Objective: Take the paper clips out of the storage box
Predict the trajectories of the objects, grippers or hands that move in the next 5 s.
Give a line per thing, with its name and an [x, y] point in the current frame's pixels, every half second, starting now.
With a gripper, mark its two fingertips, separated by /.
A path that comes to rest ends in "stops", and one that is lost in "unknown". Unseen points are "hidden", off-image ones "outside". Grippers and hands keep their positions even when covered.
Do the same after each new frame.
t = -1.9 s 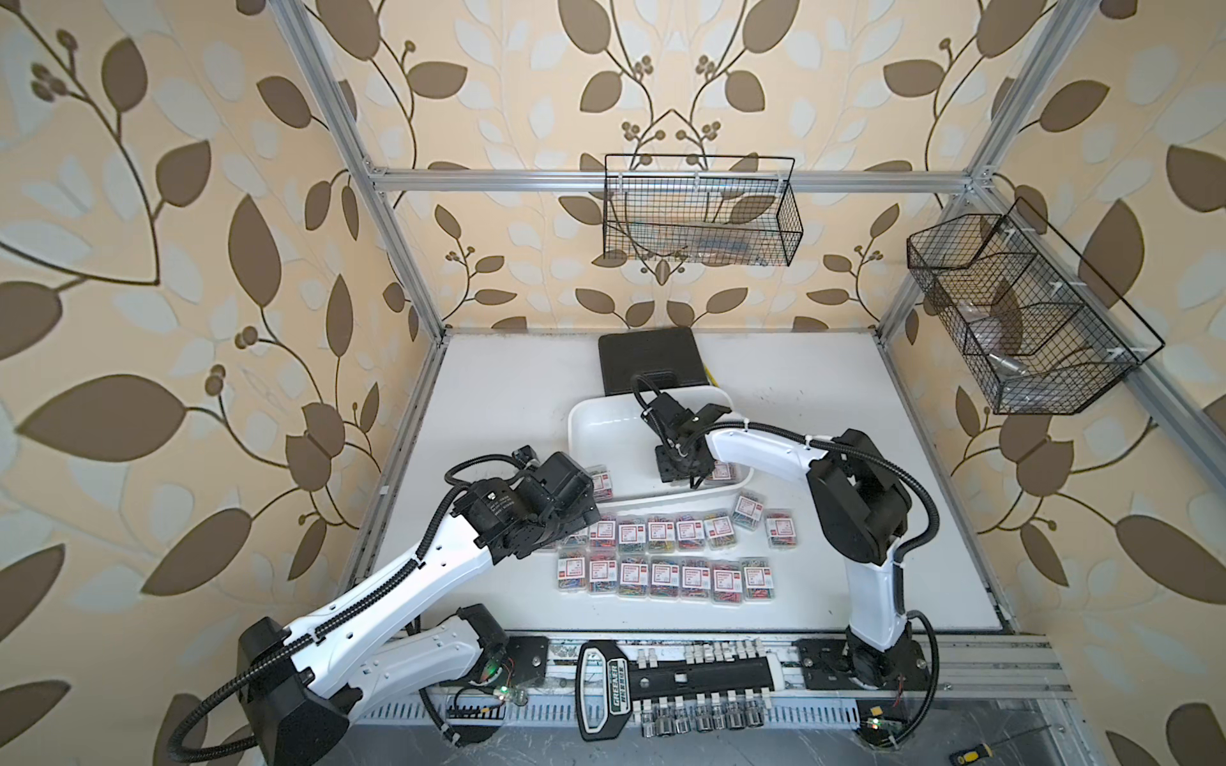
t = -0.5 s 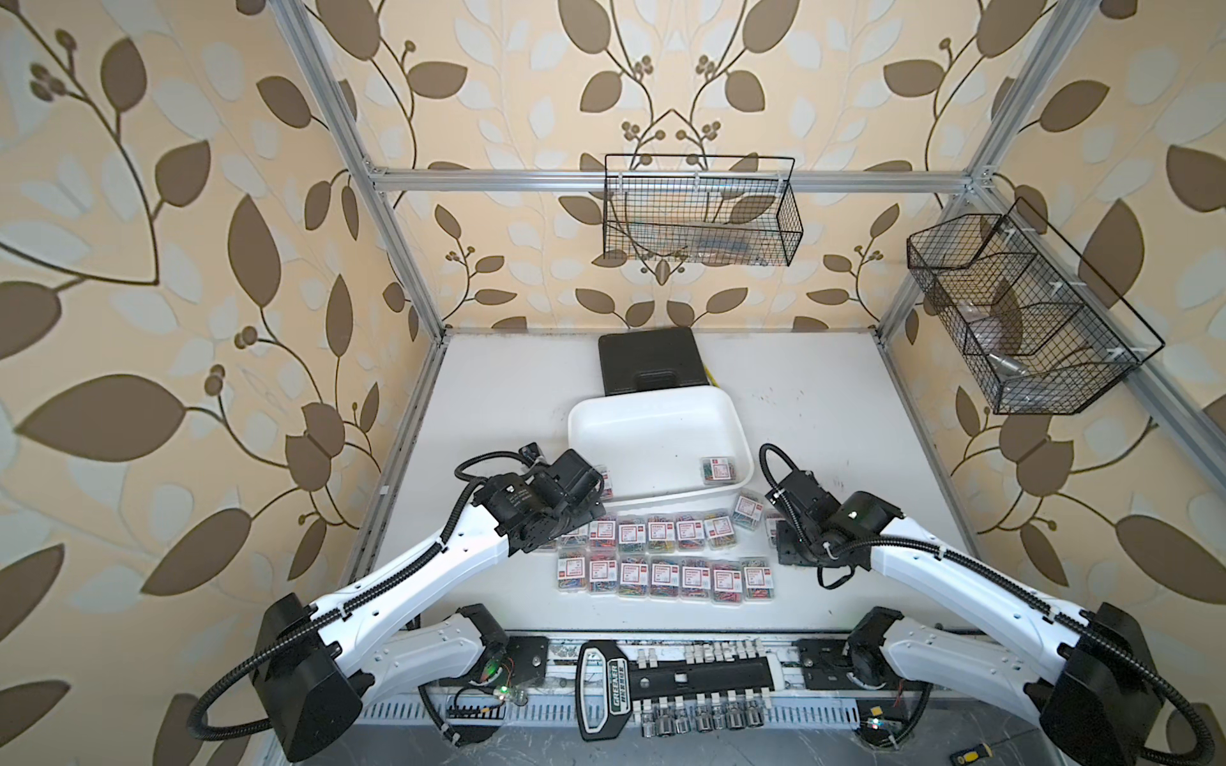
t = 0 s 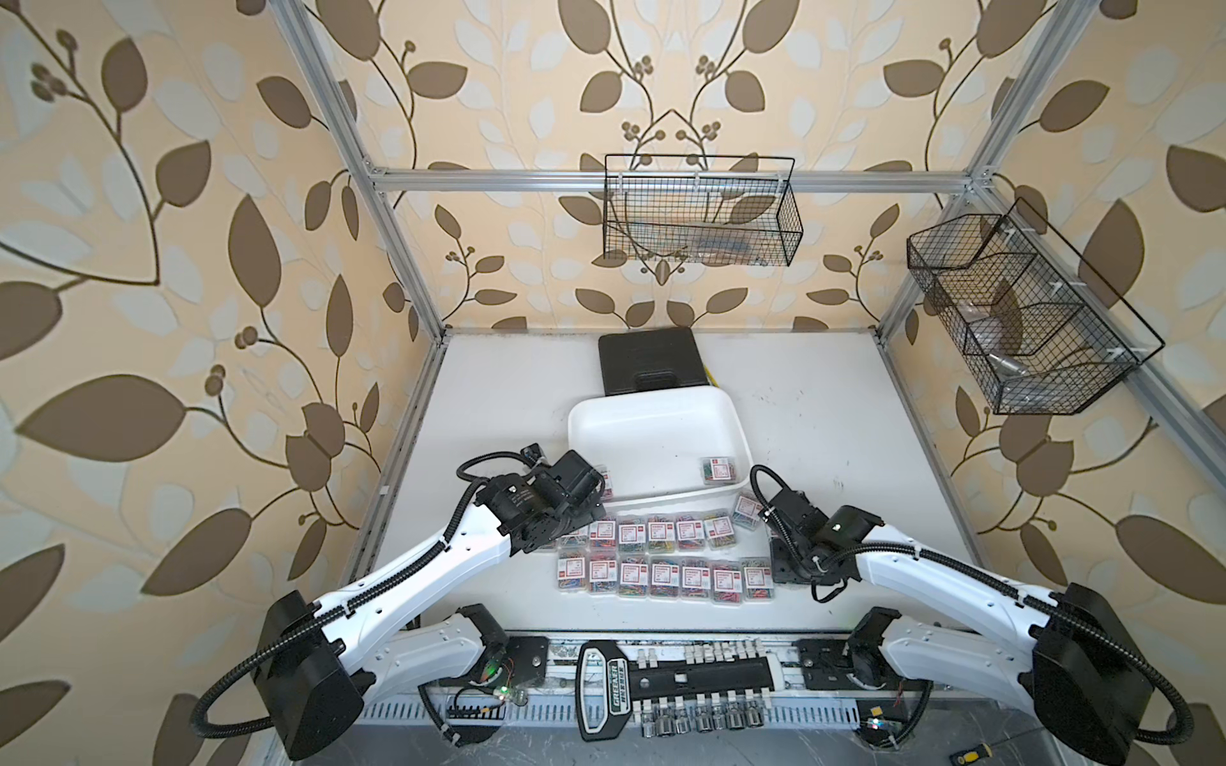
paper clip box: [600, 484] [600, 484] hidden hidden [600, 488] [600, 488] [601, 488] [593, 491] [550, 514] [533, 566] [531, 578]
robot's left gripper: [542, 525]/[591, 503] [544, 525]/[592, 502] [560, 512]/[607, 495] [565, 501]/[609, 485] [576, 489]/[617, 479] [584, 484]/[618, 478] [589, 485]/[620, 479] [588, 477]/[613, 474] [529, 515]/[558, 512] [514, 563]/[542, 556] [512, 575]/[540, 566]
robot's right gripper: [775, 569]/[803, 570] [776, 556]/[805, 560] [813, 543]/[835, 551] [792, 559]/[814, 563] [800, 553]/[822, 559] [804, 530]/[826, 539] [805, 528]/[828, 537] [805, 528]/[828, 537] [800, 527]/[822, 535] stops

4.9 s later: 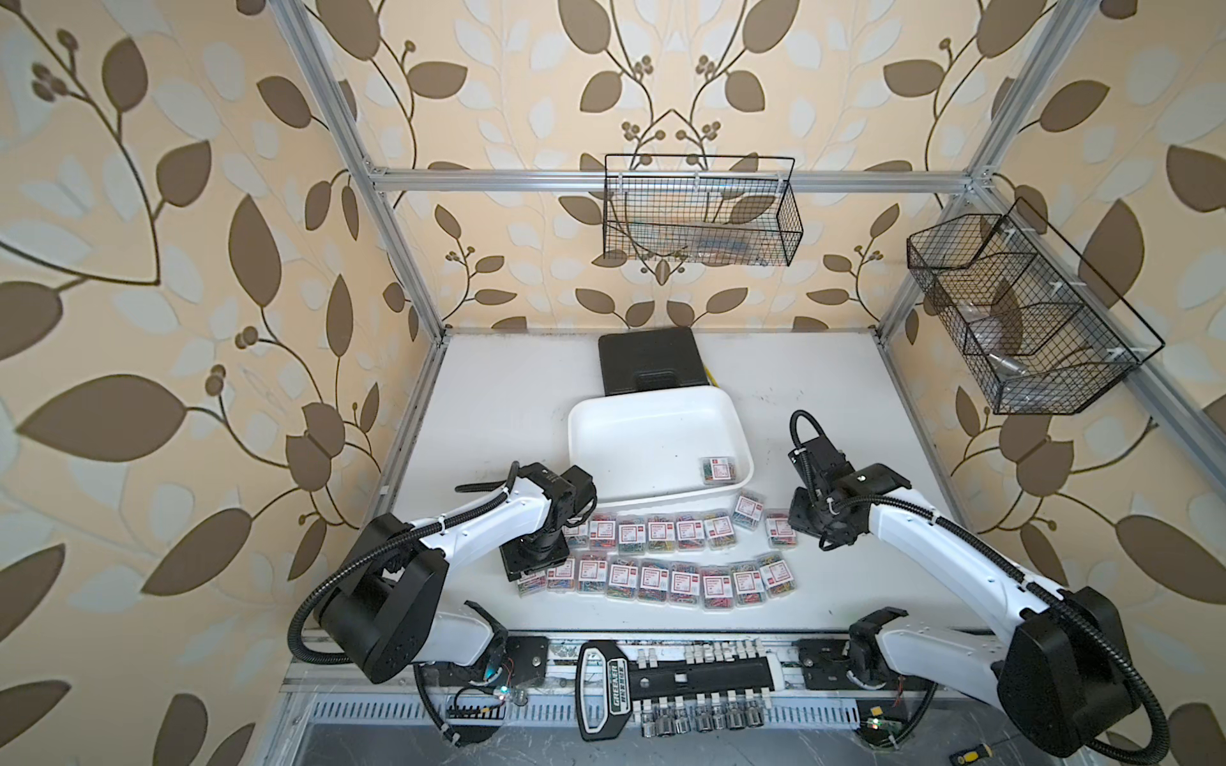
robot's left gripper: [513, 575]/[541, 567] [512, 569]/[545, 559] [510, 554]/[544, 540] [494, 572]/[508, 561] [499, 578]/[512, 567] [509, 574]/[522, 564] [507, 579]/[525, 564] [496, 536]/[520, 517] [491, 528]/[518, 510] [489, 519]/[517, 504] [484, 513]/[513, 498]
robot's right gripper: [798, 521]/[818, 529] [798, 522]/[818, 529] [795, 522]/[815, 528] [794, 521]/[815, 527] [793, 521]/[814, 528] [771, 456]/[793, 463] [713, 430]/[738, 434] [710, 419]/[736, 423] [689, 461]/[722, 461] [701, 461]/[740, 466] [640, 441]/[674, 442]

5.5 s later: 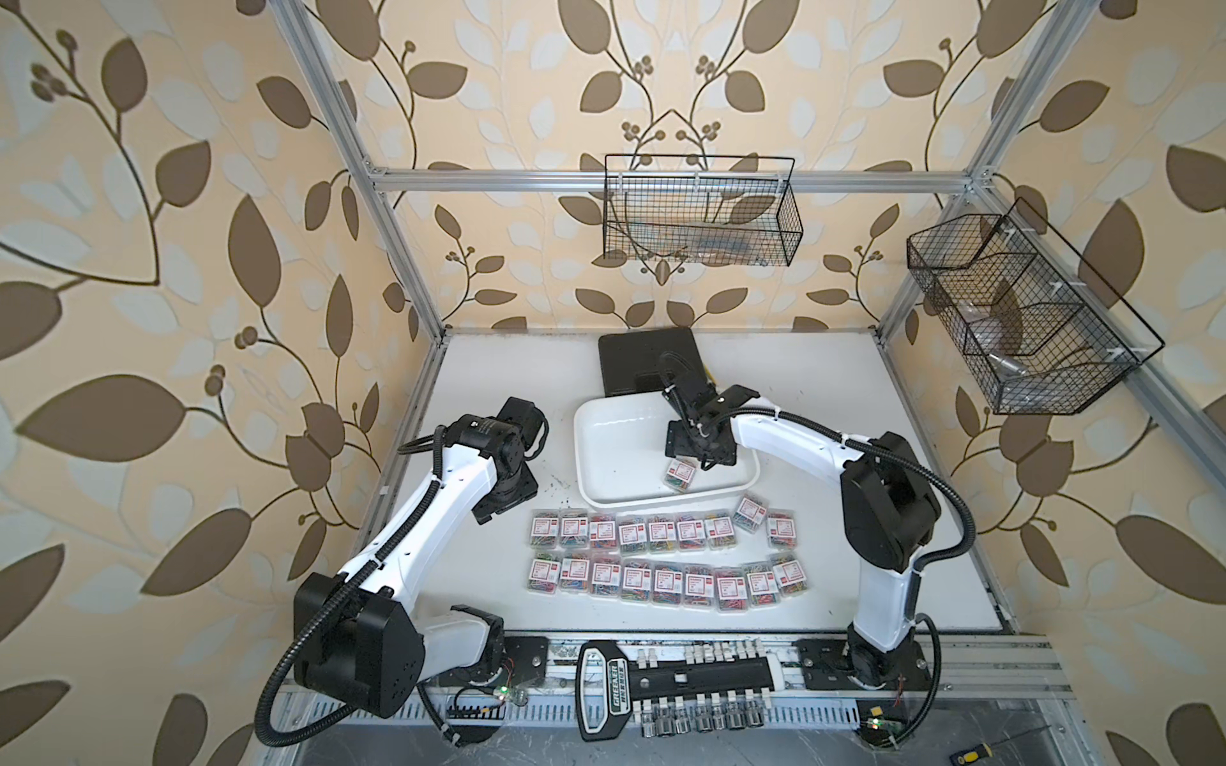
paper clip box: [680, 471] [681, 469] [682, 468] hidden [822, 525] [826, 553] [820, 559] stops
robot's right gripper: [673, 449]/[714, 455] [662, 466]/[697, 476] [665, 462]/[688, 466] [735, 444]/[761, 444] [806, 513]/[834, 516] [812, 543]/[840, 547] [806, 548]/[838, 552] [808, 538]/[845, 549] [847, 541]/[866, 561] [820, 531]/[837, 549] [810, 542]/[827, 557]

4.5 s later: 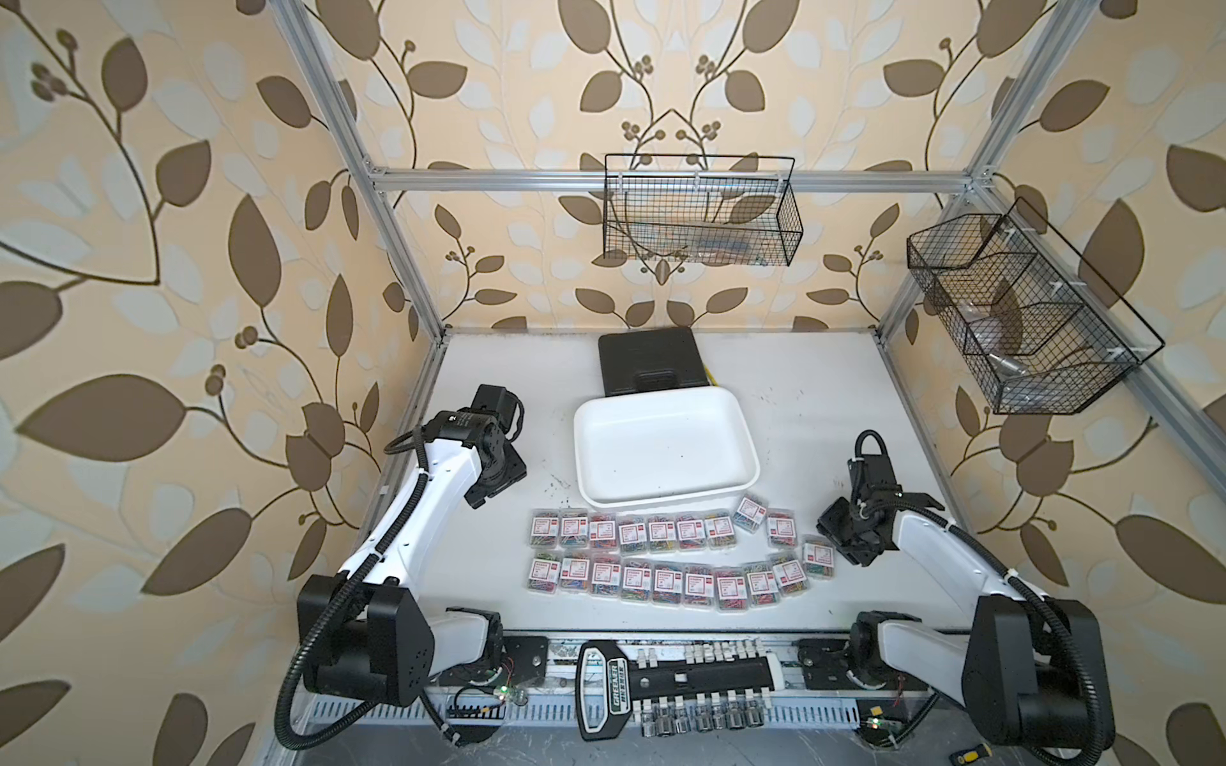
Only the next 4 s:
robot's left gripper: [483, 495]/[509, 478] [482, 494]/[508, 477] [458, 466]/[495, 442] [444, 474]/[480, 458] [460, 460]/[496, 449] [473, 451]/[515, 444] stops
robot's right gripper: [820, 531]/[837, 549] [810, 542]/[827, 557] [836, 482]/[870, 514] [831, 456]/[872, 473] [817, 445]/[864, 454] [793, 439]/[839, 439] stops

